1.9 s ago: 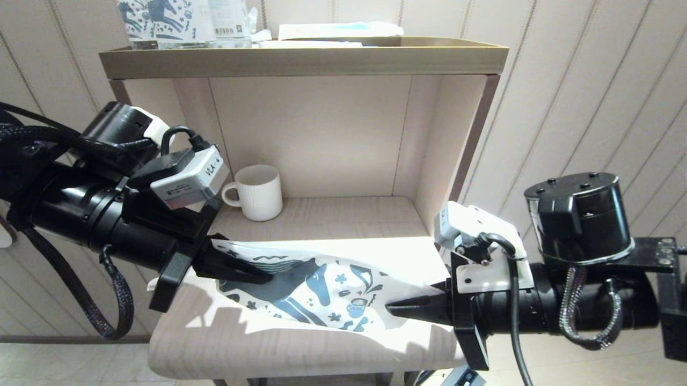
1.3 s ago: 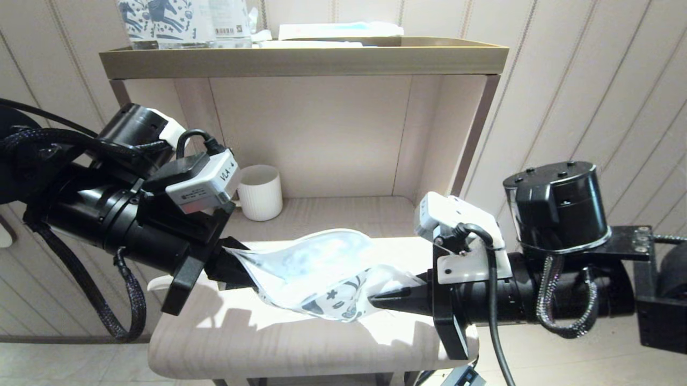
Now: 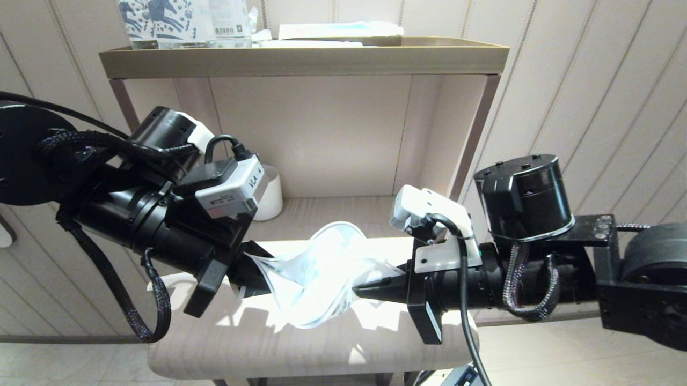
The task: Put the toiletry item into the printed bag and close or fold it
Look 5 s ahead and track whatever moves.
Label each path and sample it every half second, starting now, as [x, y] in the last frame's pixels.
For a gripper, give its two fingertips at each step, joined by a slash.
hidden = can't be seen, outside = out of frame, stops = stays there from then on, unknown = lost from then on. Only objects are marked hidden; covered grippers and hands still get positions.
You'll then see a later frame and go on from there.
white bag with blue print: [325, 274] [323, 281] [320, 287] [325, 280] [330, 272] [337, 265] [345, 268] [352, 275] [355, 280] [356, 284] [358, 288]
robot's left gripper: [302, 286]/[302, 288] [298, 286]/[298, 288] [302, 272]/[294, 308] [287, 259]/[275, 322] [264, 265]/[246, 349] [213, 261]/[201, 349] [155, 274]/[156, 326] [125, 266]/[126, 267] [118, 268]/[123, 279] [107, 274]/[125, 324] [96, 285]/[118, 349]
robot's right gripper: [353, 292]/[354, 289] [364, 295]/[365, 293] [364, 293]/[365, 291] [371, 289]/[372, 286] [384, 278]/[385, 276] [400, 274]/[401, 272] [409, 275]/[409, 273] [417, 282]/[417, 280] [419, 290]/[420, 288] [421, 298]/[421, 295] [422, 302]/[422, 300]

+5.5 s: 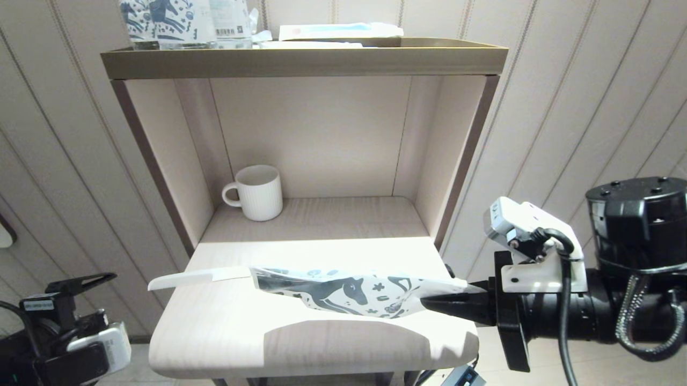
robot's left gripper: [116, 273]/[132, 340] [141, 263]/[155, 326] [153, 251]/[168, 310] [158, 266]/[166, 302] [162, 284]/[163, 285] [162, 284]/[162, 286] [155, 268]/[162, 292] [147, 265]/[159, 312] [157, 253]/[171, 305] [168, 258]/[176, 284] [173, 275]/[173, 276]

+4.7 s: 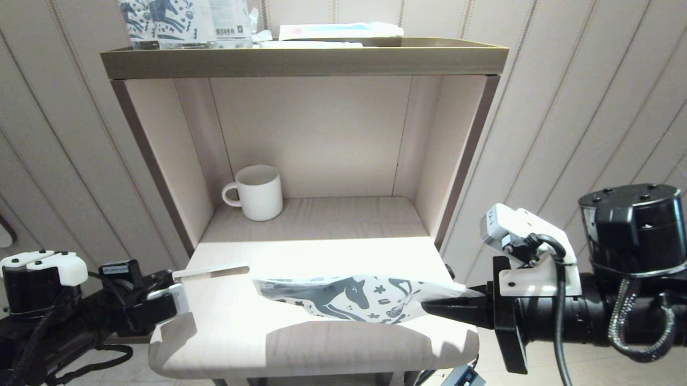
white bag with blue print: [359, 298] [359, 298] [365, 307] [367, 307] [359, 285] [364, 255] [365, 246] [361, 249] [357, 252] [358, 248] [357, 230]
white comb: [199, 271] [201, 270] [191, 241] [191, 216] [210, 205] [231, 207] [241, 214] [244, 221] [247, 228] [253, 239] [262, 260]
robot's left gripper: [172, 273]/[173, 275] [172, 273]/[172, 274] [161, 236]/[161, 237] [160, 223]/[160, 224] [174, 207]/[174, 209] [189, 208]/[189, 210] [194, 219]/[194, 221] [197, 227]/[197, 229] [203, 230]/[203, 232] [204, 238]/[204, 240] [210, 259]/[210, 261]
robot's right gripper: [423, 306]/[423, 304] [423, 307]/[424, 305] [434, 302]/[435, 300] [423, 294]/[424, 292] [408, 278]/[409, 276] [417, 246]/[418, 245] [414, 242]/[415, 240] [413, 242]/[414, 241] [410, 245]/[411, 243] [407, 242]/[408, 240] [410, 222]/[411, 221]

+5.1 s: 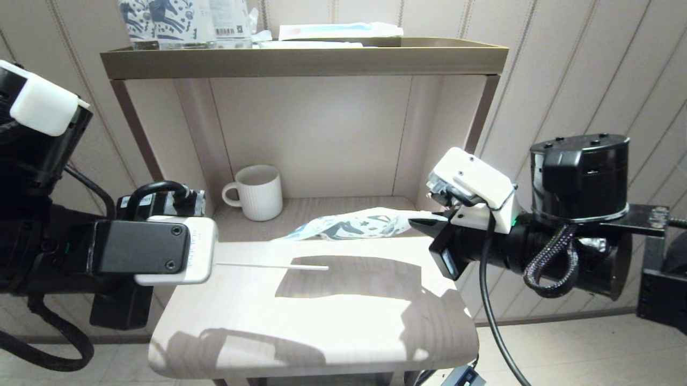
white bag with blue print: [356, 225] [355, 230] [353, 236] [353, 240] [354, 241] [350, 244] stops
white comb: [264, 266] [267, 266] [271, 267] [276, 265] [287, 260] [291, 257] [286, 254] [287, 258] [290, 256] [288, 252] [293, 249]
robot's left gripper: [212, 259]/[211, 261] [222, 265]/[222, 267] [225, 263]/[225, 265] [220, 257]/[220, 259] [234, 252]/[234, 254] [243, 255]/[242, 257] [228, 243]/[228, 245] [230, 259]/[230, 260] [236, 253]/[236, 255] [225, 252]/[224, 253] [238, 242]/[238, 243]
robot's right gripper: [410, 221]/[412, 219] [407, 223]/[409, 221] [404, 229]/[406, 228] [405, 232]/[407, 231] [405, 234]/[406, 232] [403, 235]/[405, 234] [405, 237]/[406, 235] [403, 239]/[404, 237] stops

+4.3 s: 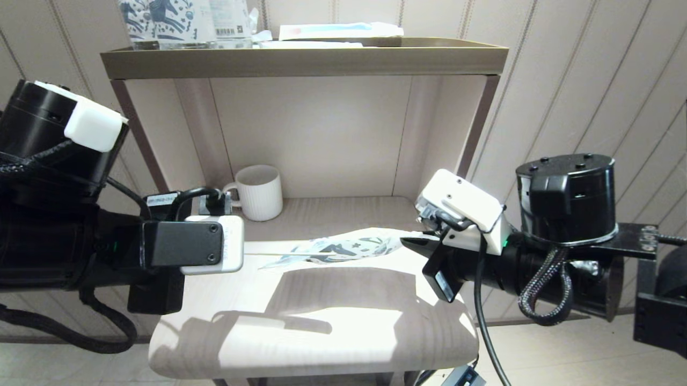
white bag with blue print: [343, 247] [344, 243] [345, 240] [348, 234] [353, 226] [359, 218] [361, 214] [363, 214] [362, 217] [362, 220] [362, 223]
white comb: [286, 254] [291, 251] [296, 247] [283, 233] [297, 224] [336, 221] [296, 228] [292, 240] [293, 237] [293, 232] [295, 228]
robot's left gripper: [227, 249]/[227, 251] [231, 250]/[231, 252] [241, 244]/[241, 246] [237, 239]/[237, 241] [243, 220]/[243, 222] [285, 218]/[285, 219] [245, 228]/[245, 230] [239, 238]/[239, 239] [253, 236]/[253, 237] [245, 228]/[245, 230] [241, 228]/[242, 230]
robot's right gripper: [402, 240]/[403, 239] [402, 239]/[403, 237] [400, 242]/[401, 240] [404, 244]/[406, 243] [409, 236]/[411, 235] [413, 219]/[414, 217] [416, 215]/[417, 214] [415, 216]/[417, 214] [413, 220]/[414, 219] stops

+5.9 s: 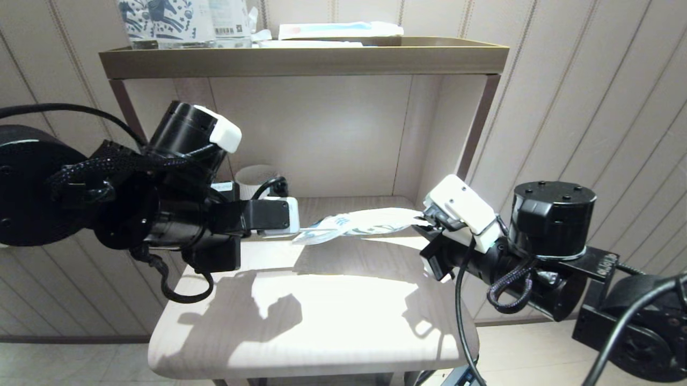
white comb: [302, 229] [287, 227] [290, 236] [294, 241] [298, 238] [301, 235] [301, 233] [301, 231] [297, 235] [292, 241] [287, 247]
robot's left gripper: [250, 228]/[251, 230] [236, 226]/[236, 227] [239, 234]/[239, 235] [246, 239]/[246, 241] [255, 235]/[255, 236] [246, 233]/[246, 234] [251, 236]/[251, 237] [254, 232]/[254, 234] [237, 233]/[237, 235] [231, 237]/[231, 238] [235, 241]/[235, 242]

